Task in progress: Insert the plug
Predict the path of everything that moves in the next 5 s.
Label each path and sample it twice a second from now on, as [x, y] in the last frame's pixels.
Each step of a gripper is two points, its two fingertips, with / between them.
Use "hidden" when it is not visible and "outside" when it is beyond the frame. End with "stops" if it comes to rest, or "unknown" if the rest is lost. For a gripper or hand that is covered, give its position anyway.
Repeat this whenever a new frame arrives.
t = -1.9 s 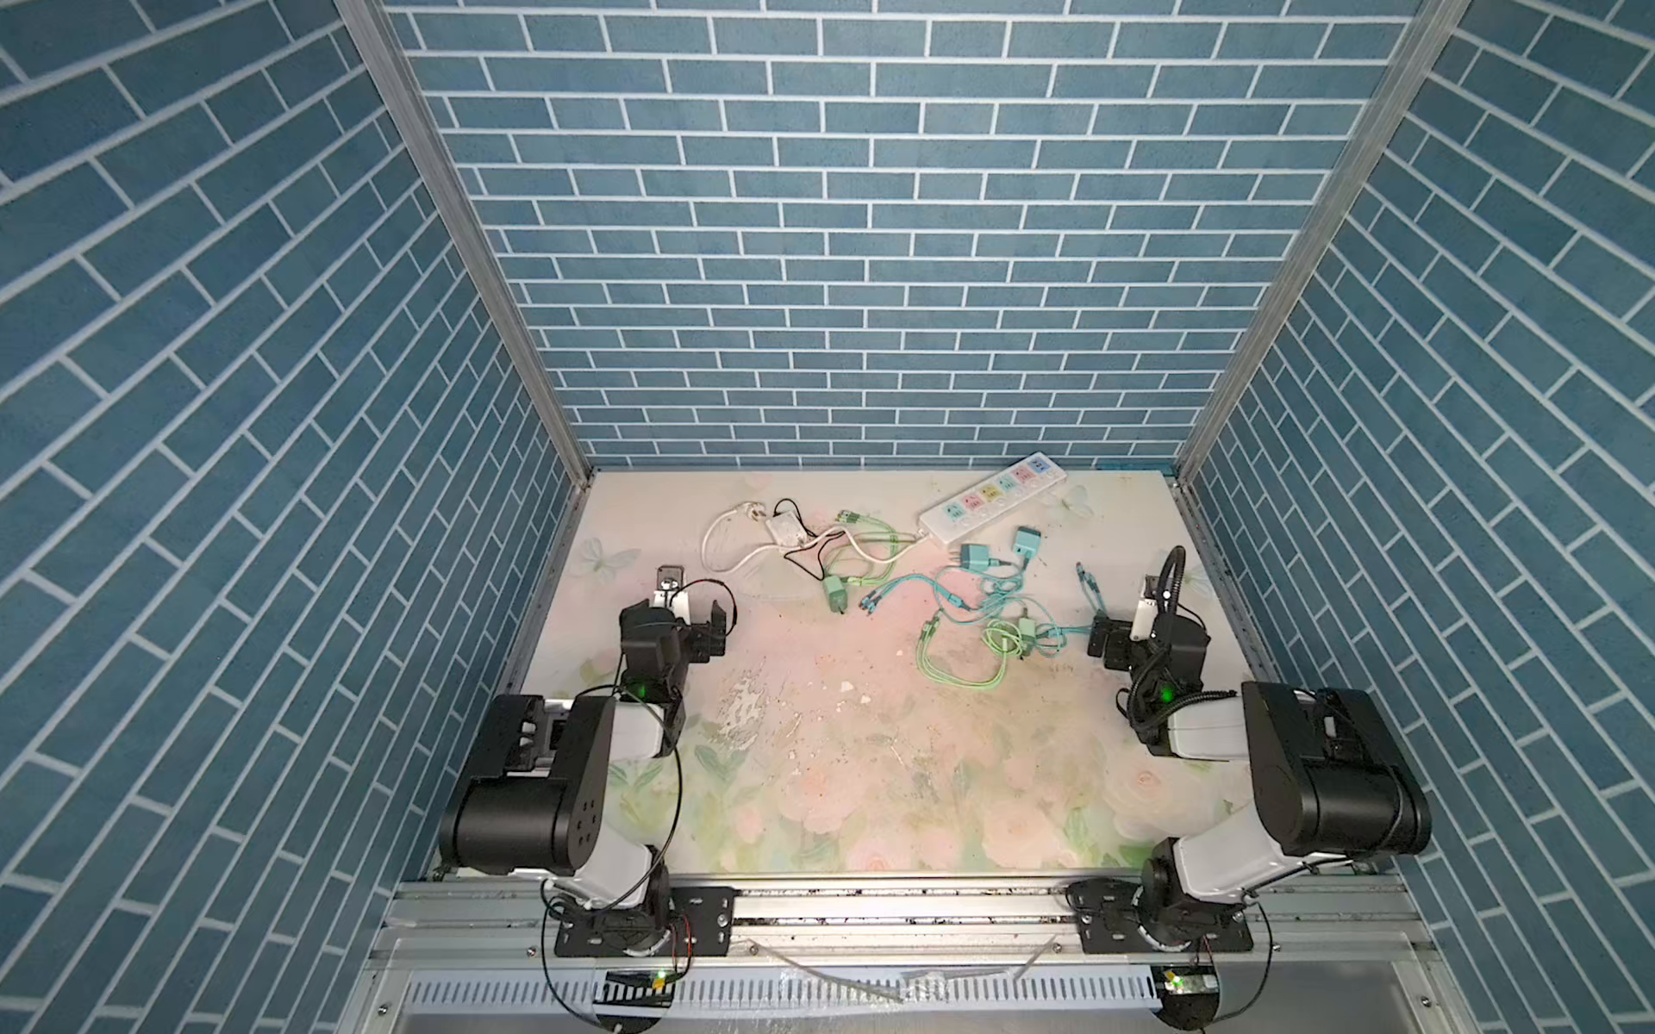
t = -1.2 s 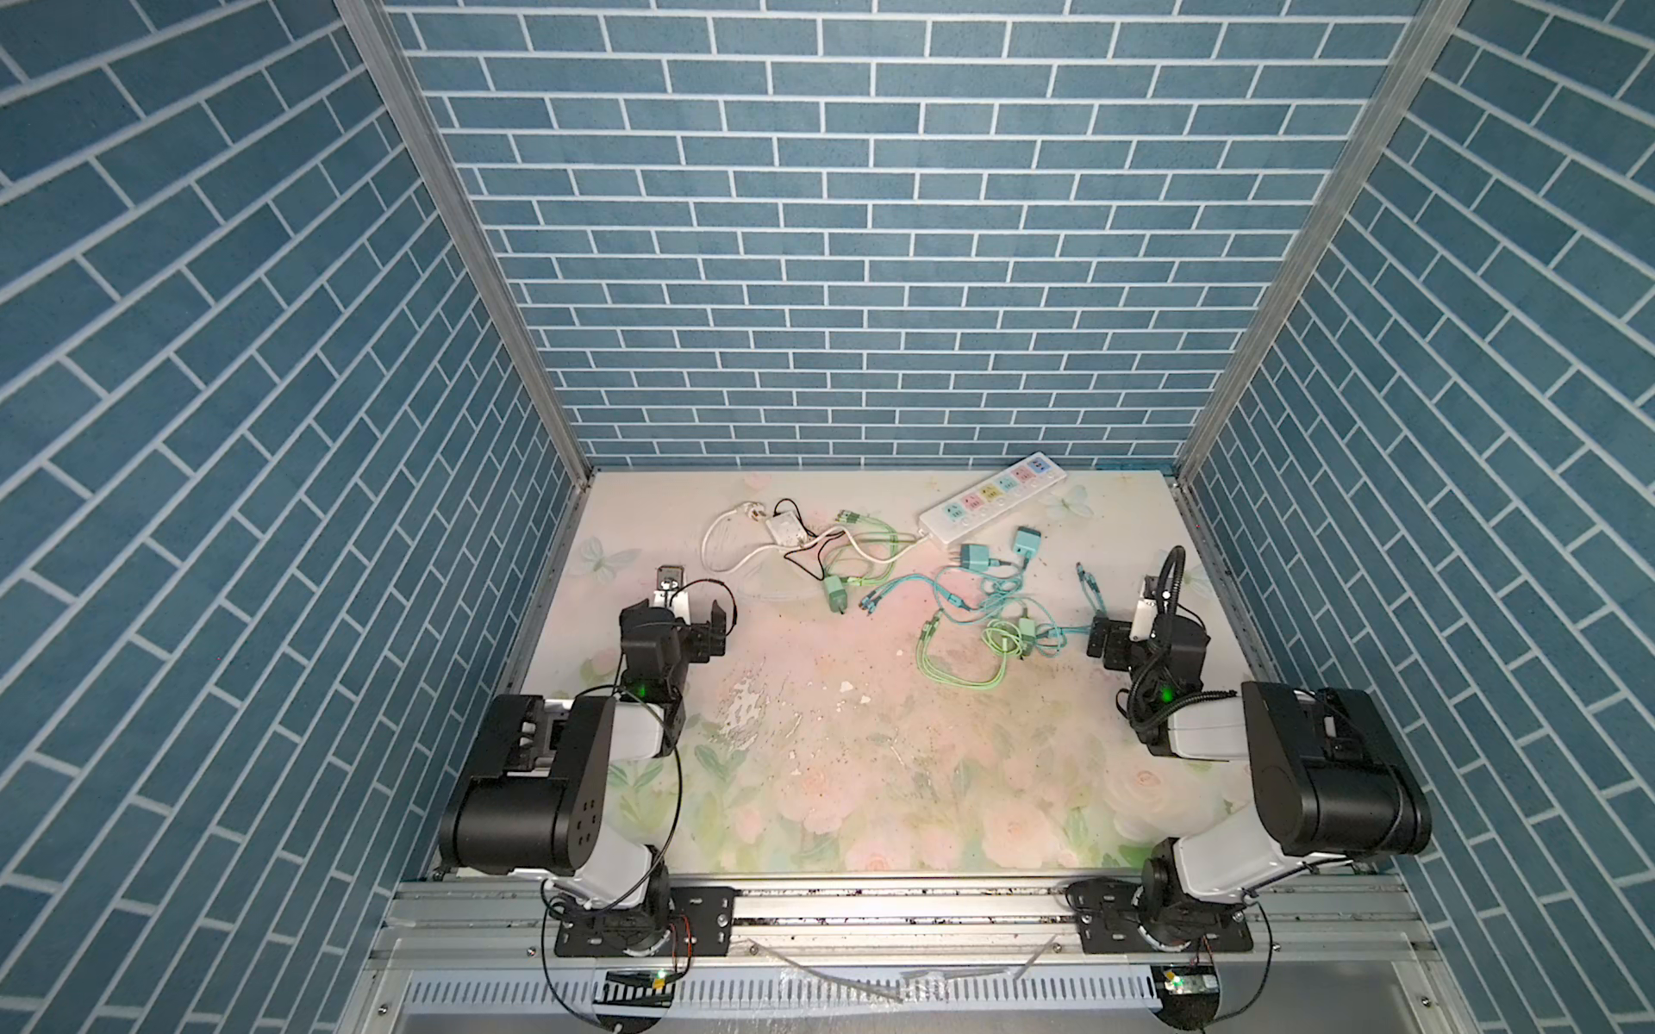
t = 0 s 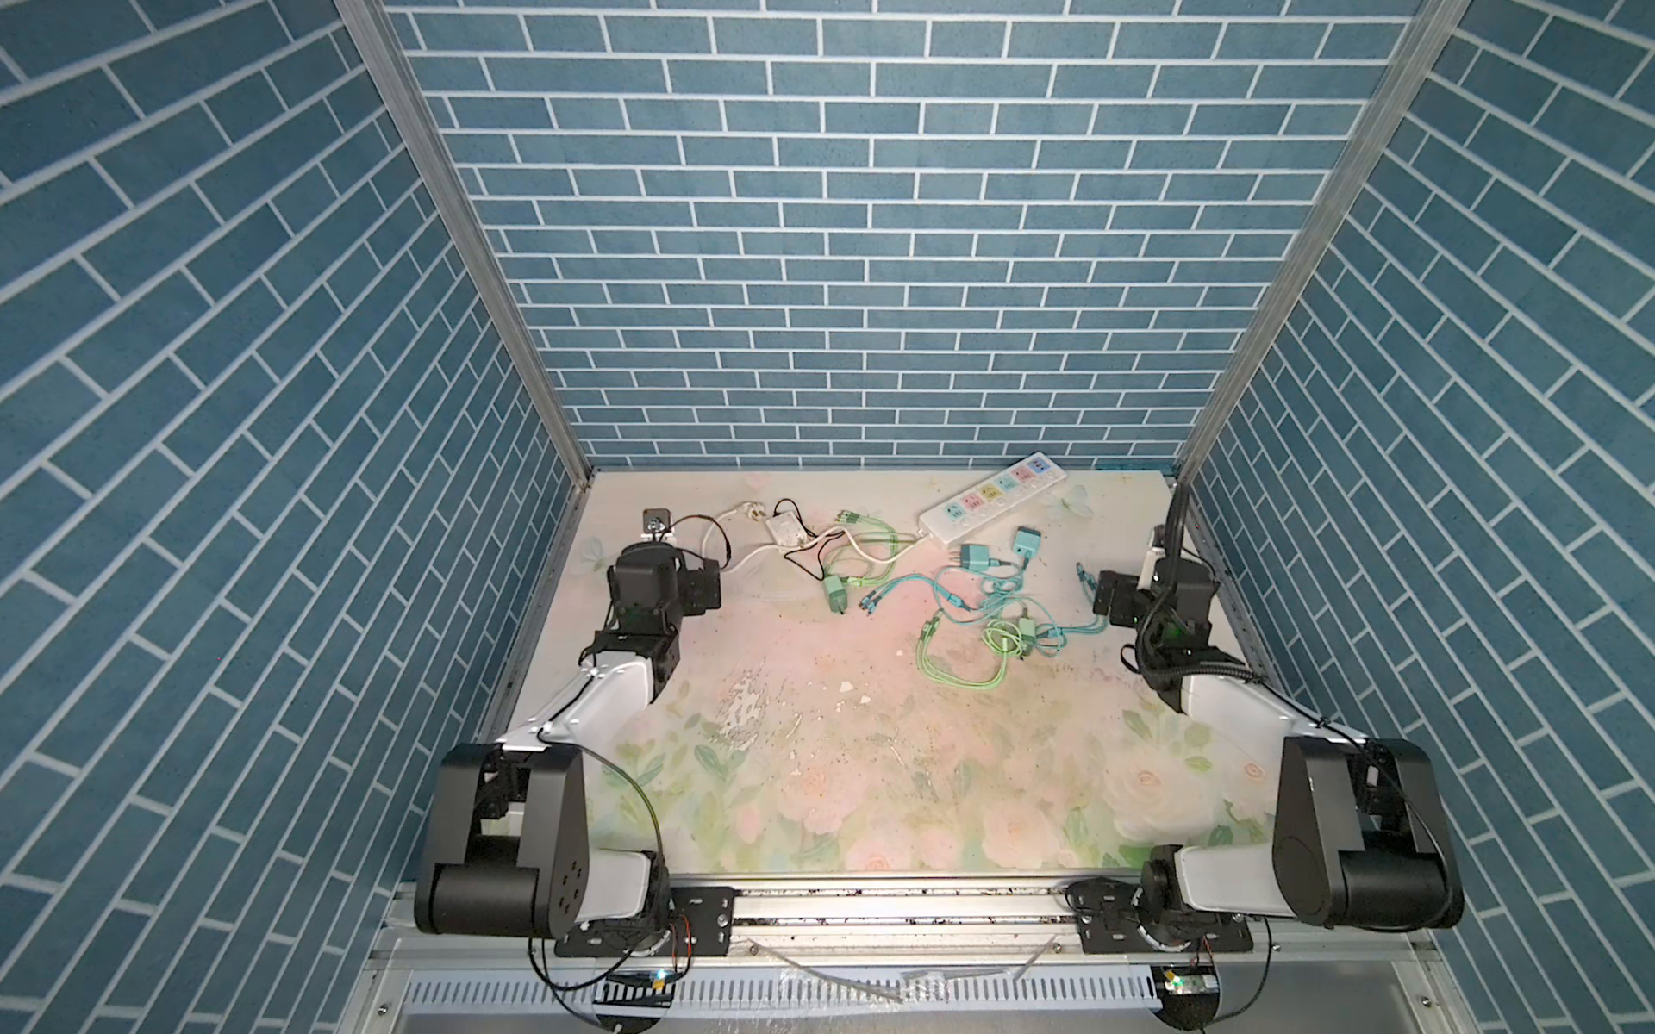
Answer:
white power strip: [990, 499] [990, 499] [990, 499] [990, 499] [990, 499] [976, 491] [960, 484] stops
robot's left gripper: [640, 566]/[705, 562] [637, 582]/[704, 572] [729, 545]/[792, 558] [730, 565]/[794, 581] [718, 577]/[785, 591] [716, 587]/[783, 601] [739, 578]/[801, 592] [782, 529]/[840, 541] [809, 523]/[845, 524] [817, 531]/[842, 530] [820, 536]/[839, 535]
robot's right gripper: [1108, 573]/[1175, 581] [1053, 507]/[1105, 530] [1003, 480]/[1043, 508] [985, 483]/[1022, 511] [976, 485]/[1009, 515] [974, 481]/[997, 505] [926, 497]/[939, 509] [912, 521]/[927, 532] [943, 509]/[958, 519] [966, 515]/[981, 526] [969, 516]/[983, 527]

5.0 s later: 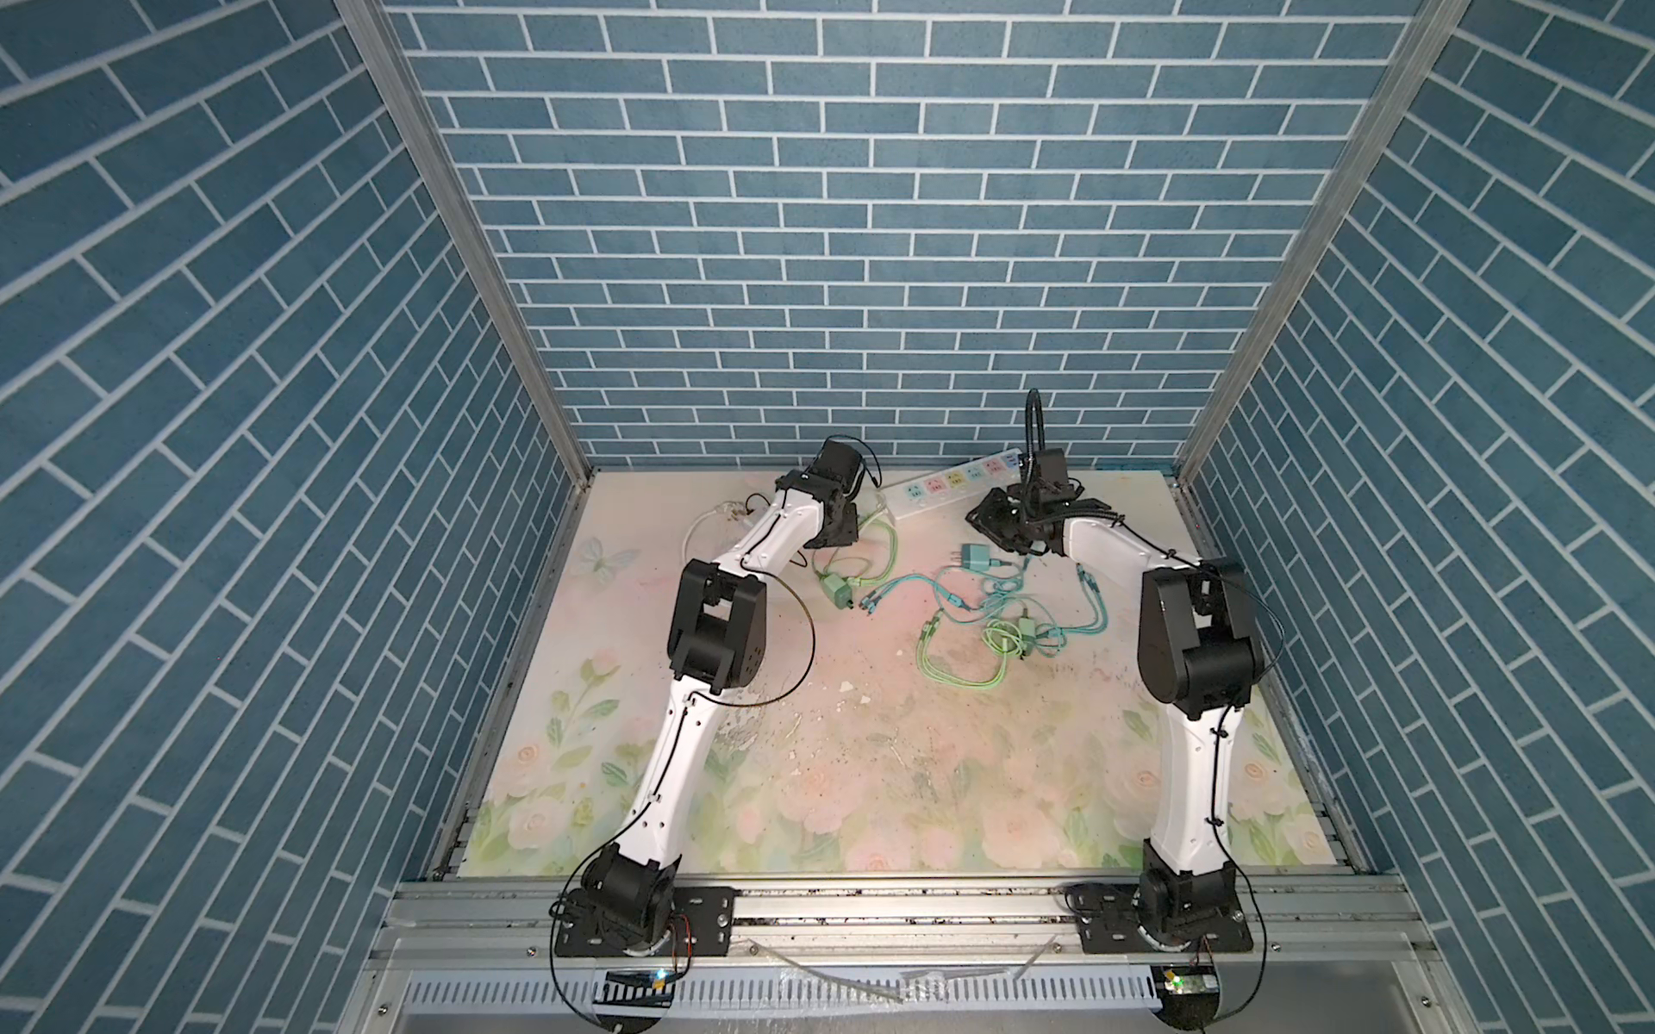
white power strip: [954, 483] [954, 483] [938, 497] [897, 527] [872, 553] stops
green charger with cable: [851, 569] [851, 569] [843, 583] [817, 615] [794, 654] stops
robot's left gripper: [820, 536]/[839, 535] [827, 532]/[836, 531] [818, 541]/[821, 541] [782, 559]/[786, 559] [745, 598]/[749, 598] [728, 586]/[759, 583] [762, 564]/[804, 569] [851, 538]/[887, 556] [855, 553]/[901, 580] [843, 537]/[889, 562] [840, 547]/[885, 572]
robot's right gripper: [969, 516]/[983, 527] [978, 521]/[992, 532] [981, 524]/[996, 536] [979, 530]/[998, 542] [976, 536]/[999, 545] [960, 529]/[990, 540] [949, 520]/[979, 532] [974, 517]/[1005, 531] [993, 533]/[1025, 547] stops

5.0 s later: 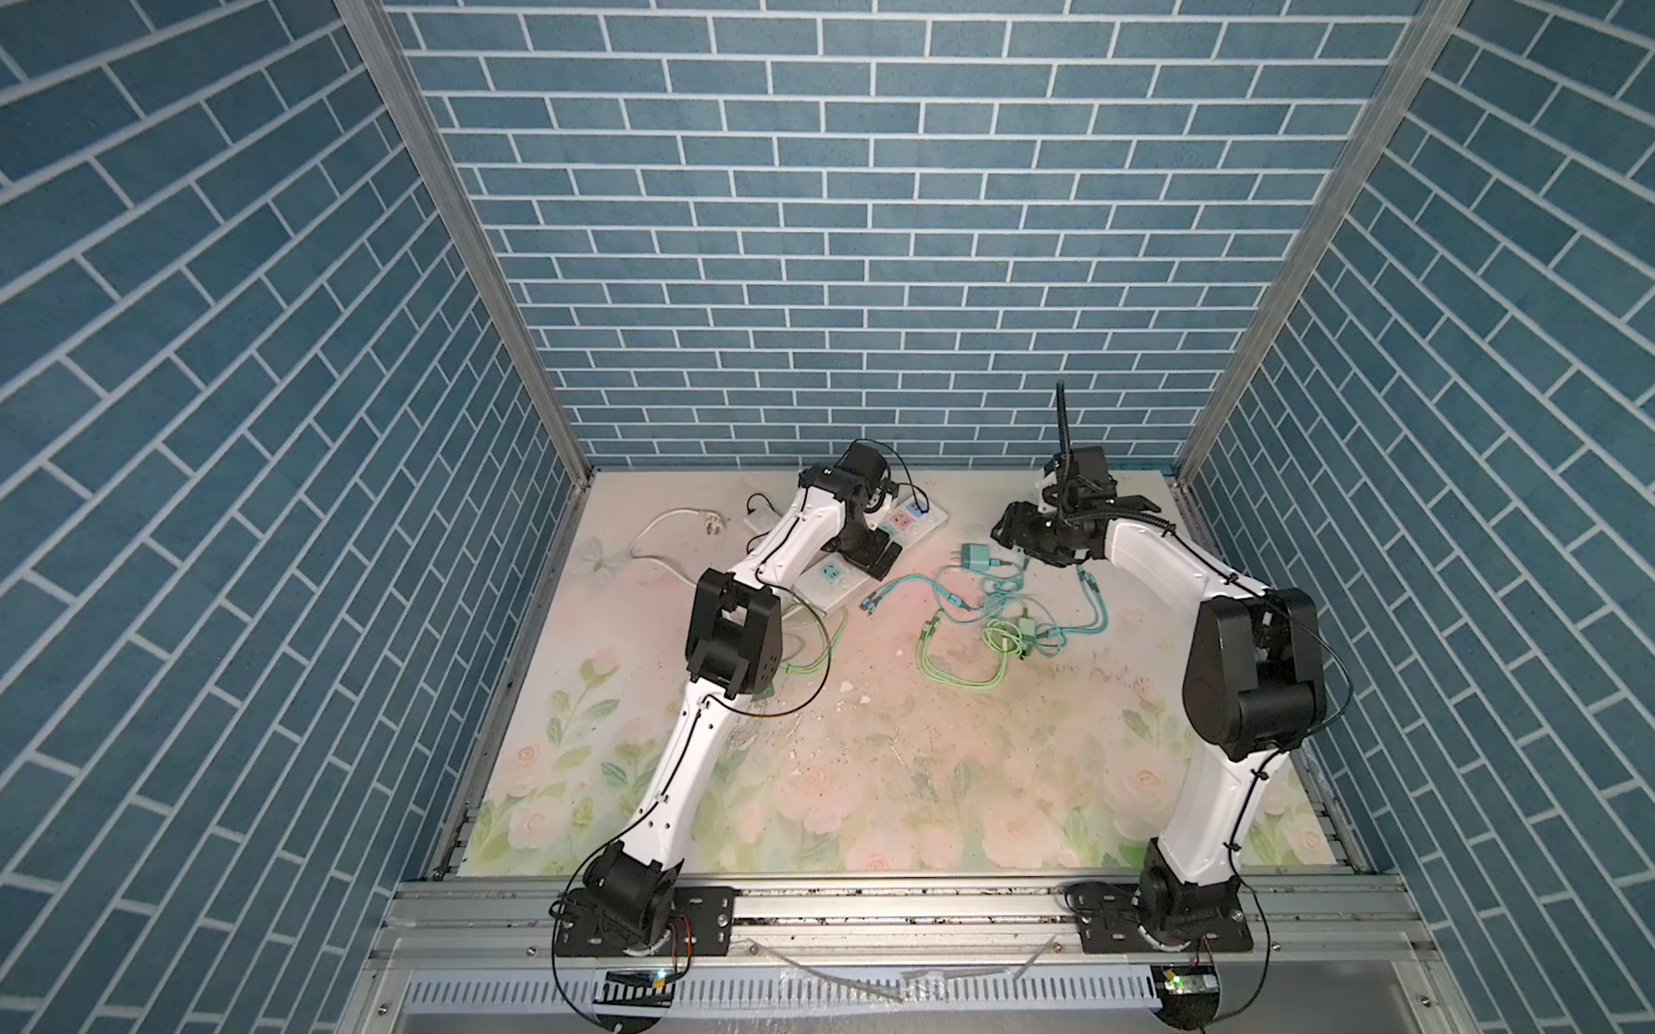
white power strip: [872, 553] [872, 553] [864, 558] [879, 565] [894, 571] [907, 627] [918, 714] [932, 759] [946, 753] [954, 741] [956, 736]
robot's left gripper: [840, 547]/[885, 572] [842, 557]/[882, 579] [845, 556]/[882, 577] [855, 489]/[894, 515] [880, 530]/[916, 570] [852, 633]/[885, 679] [879, 712]/[905, 765] [894, 760]/[914, 814] [910, 739]/[930, 792] [921, 725]/[941, 776] [917, 715]/[945, 776]
robot's right gripper: [993, 534]/[1026, 546] [995, 534]/[1028, 547] [1005, 537]/[1040, 549] [1026, 545]/[1062, 555] [1060, 569]/[1101, 581] [1079, 607]/[1122, 621] [1076, 627]/[1119, 642] stops

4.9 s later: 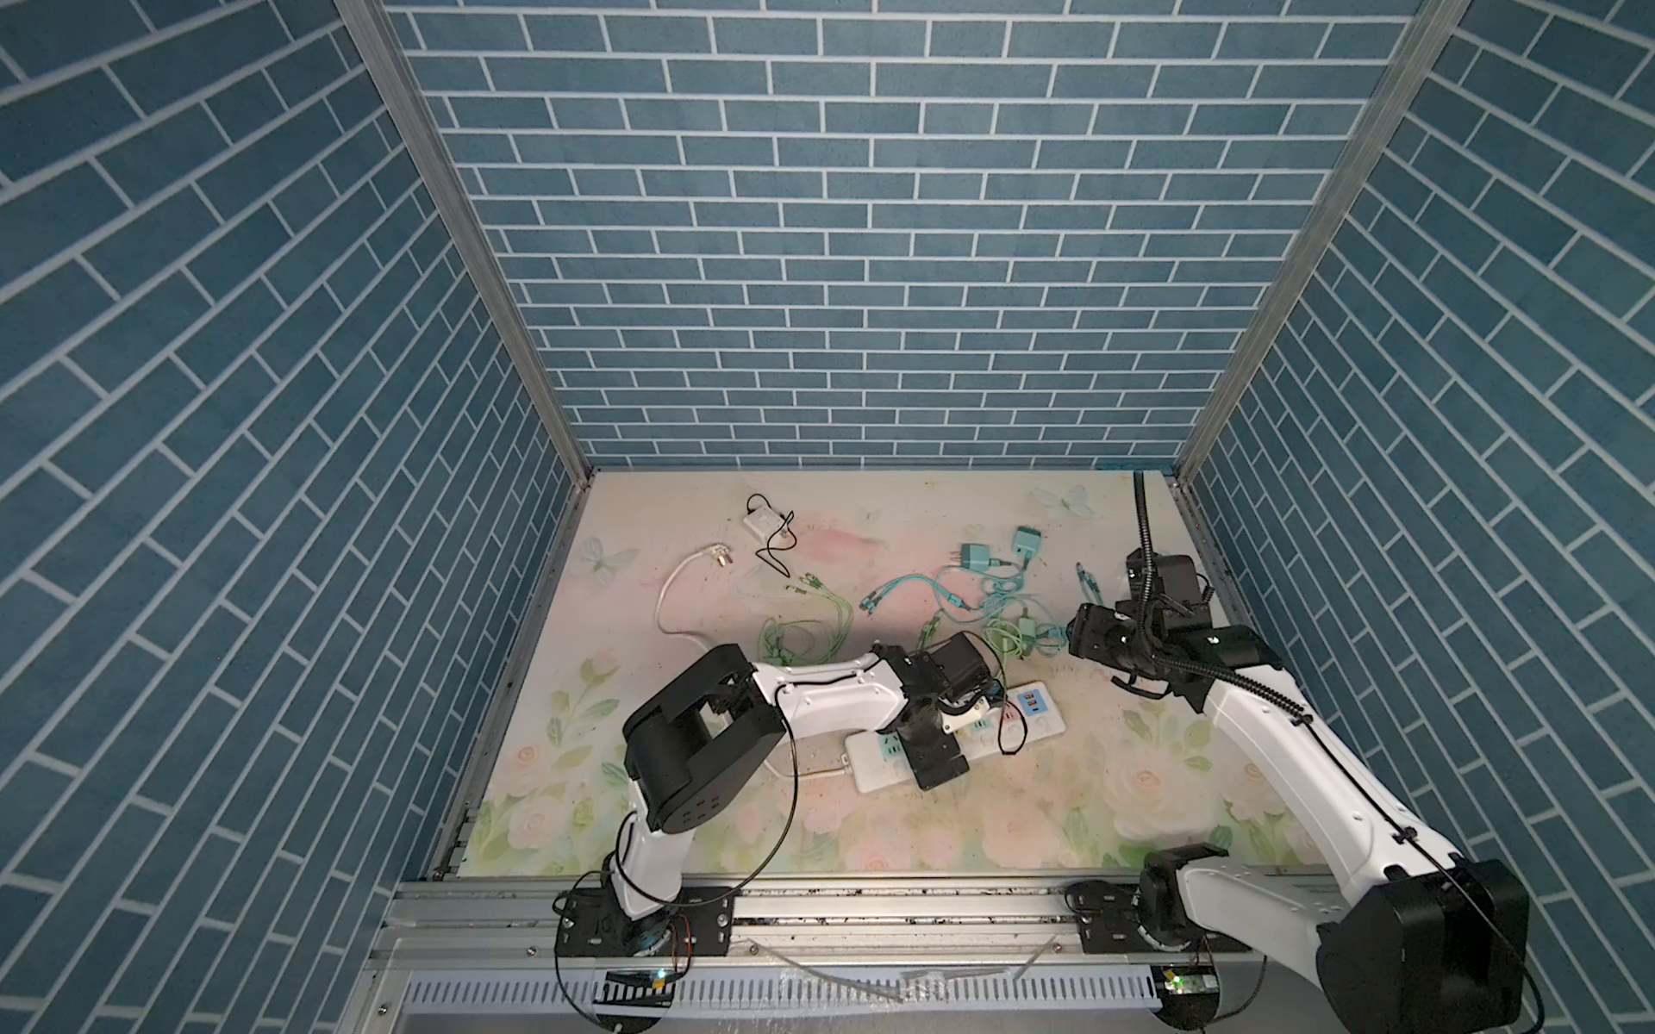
robot's left gripper: [919, 717]/[945, 776] [914, 714]/[943, 775] [880, 698]/[914, 754] [875, 697]/[909, 753] [863, 698]/[897, 756] [783, 571]/[846, 596] [730, 535]/[790, 532] [737, 532]/[789, 514] [743, 542]/[790, 518] [747, 541]/[792, 512] [750, 532]/[794, 503]
robot's right gripper: [1070, 629]/[1113, 643] [1067, 633]/[1109, 647] [1061, 636]/[1103, 649] [1060, 635]/[1102, 648] [1059, 634]/[1100, 647] [1055, 638]/[1097, 650] [1017, 598]/[1057, 607] [988, 581]/[1026, 588] stops

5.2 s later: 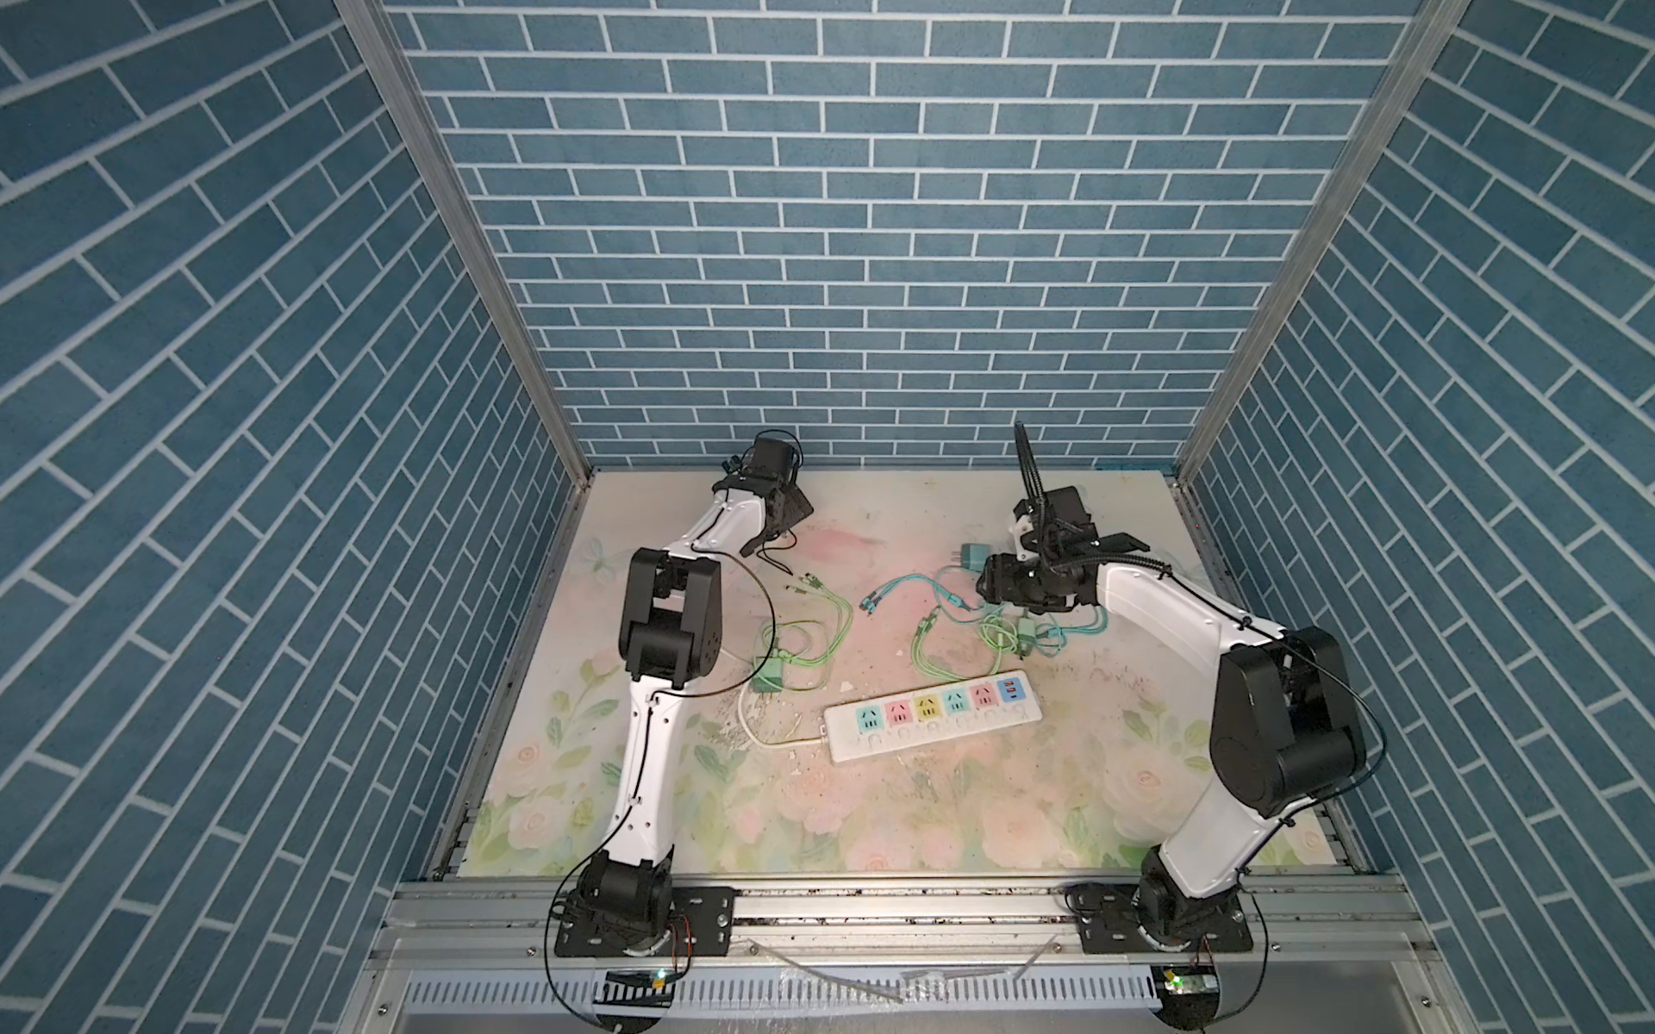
white charger with black cable: hidden hidden hidden hidden hidden hidden [902, 535] [914, 547] [931, 556] [946, 553] [954, 556]
robot's left gripper: [750, 537]/[794, 509] [755, 535]/[787, 515] [759, 532]/[784, 516] [770, 527]/[798, 514] [768, 479]/[798, 472] [839, 481]/[871, 487] [883, 536]/[913, 553] [896, 544]/[925, 566] [916, 551]/[941, 578] [935, 546]/[958, 575] [942, 540]/[964, 570]
robot's right gripper: [978, 588]/[1014, 591] [979, 586]/[1015, 590] [981, 583]/[1017, 587] [983, 582]/[1019, 586] [981, 568]/[1018, 572] [969, 545]/[1003, 551] [965, 535]/[995, 542] [967, 484]/[989, 496] [953, 498]/[972, 513] [956, 518]/[977, 531] [947, 542]/[966, 552]

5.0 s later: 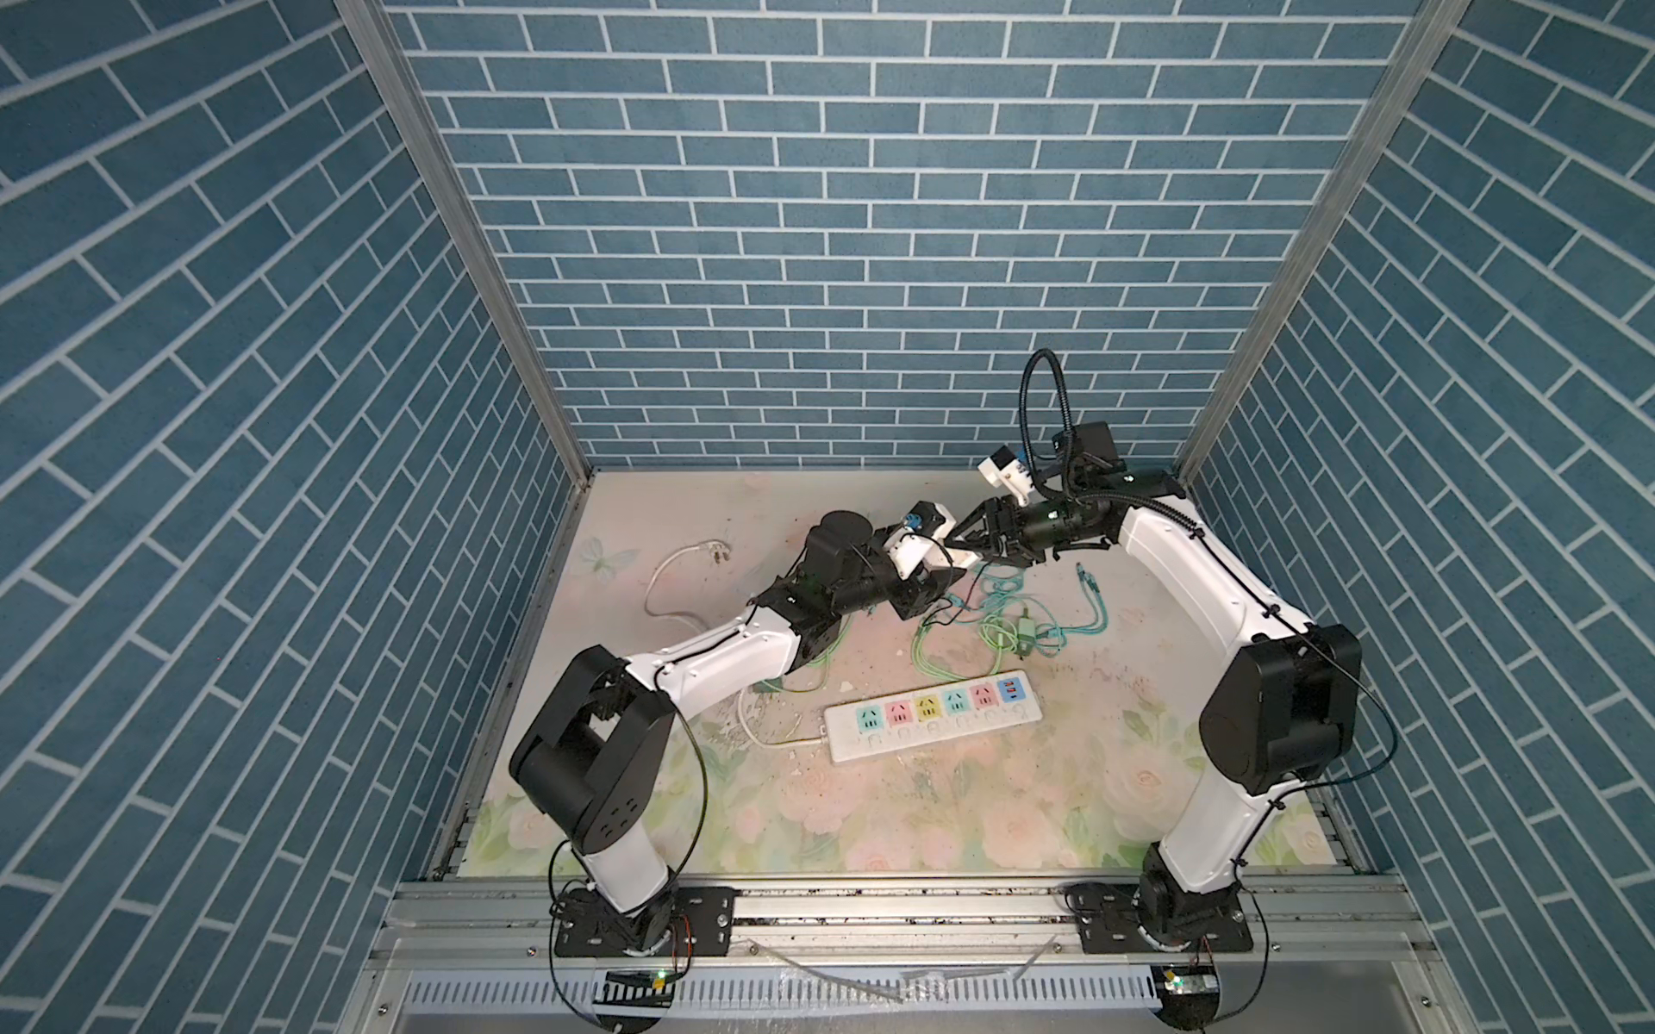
white charger with black cable: [954, 556] [954, 552] [954, 548] [954, 548] [964, 554] [944, 579] [893, 646] hidden hidden hidden hidden
robot's left gripper: [942, 540]/[964, 570] [944, 537]/[966, 568] [948, 536]/[970, 566] [936, 522]/[977, 574] [854, 521]/[911, 563] [732, 586]/[806, 602] [705, 629]/[780, 633] [705, 644]/[779, 647] [704, 647]/[778, 647] stops
robot's right gripper: [947, 542]/[966, 552] [950, 549]/[967, 558] [953, 550]/[962, 554] [951, 551]/[961, 554] [971, 550]/[986, 550] [948, 581]/[965, 574] [884, 656]/[902, 649] [871, 700]/[890, 691] stops

